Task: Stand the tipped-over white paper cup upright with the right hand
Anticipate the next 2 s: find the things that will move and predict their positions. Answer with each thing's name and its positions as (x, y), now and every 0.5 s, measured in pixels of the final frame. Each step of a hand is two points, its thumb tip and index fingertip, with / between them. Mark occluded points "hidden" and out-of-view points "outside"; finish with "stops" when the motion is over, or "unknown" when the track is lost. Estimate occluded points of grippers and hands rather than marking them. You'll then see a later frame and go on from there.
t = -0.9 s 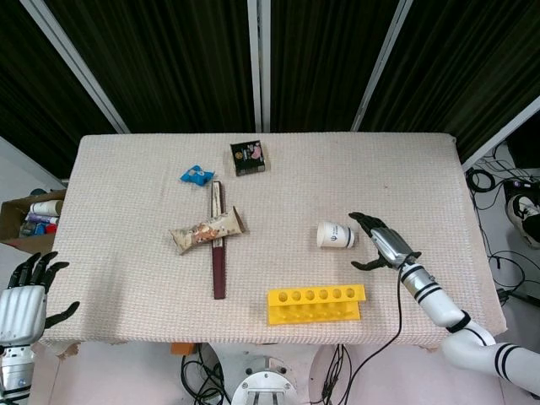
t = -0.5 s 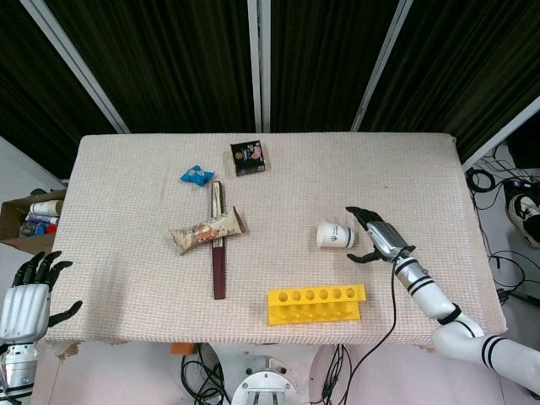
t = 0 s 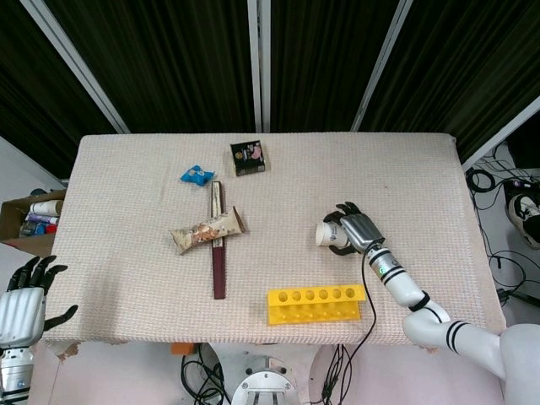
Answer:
white paper cup: (334, 235) (343, 215) (350, 206) (336, 208) (336, 208)
right robot hand: (330, 247)/(325, 220) (339, 227)/(328, 202) (356, 216)/(334, 193) (337, 218)/(321, 194) (414, 248)/(413, 205)

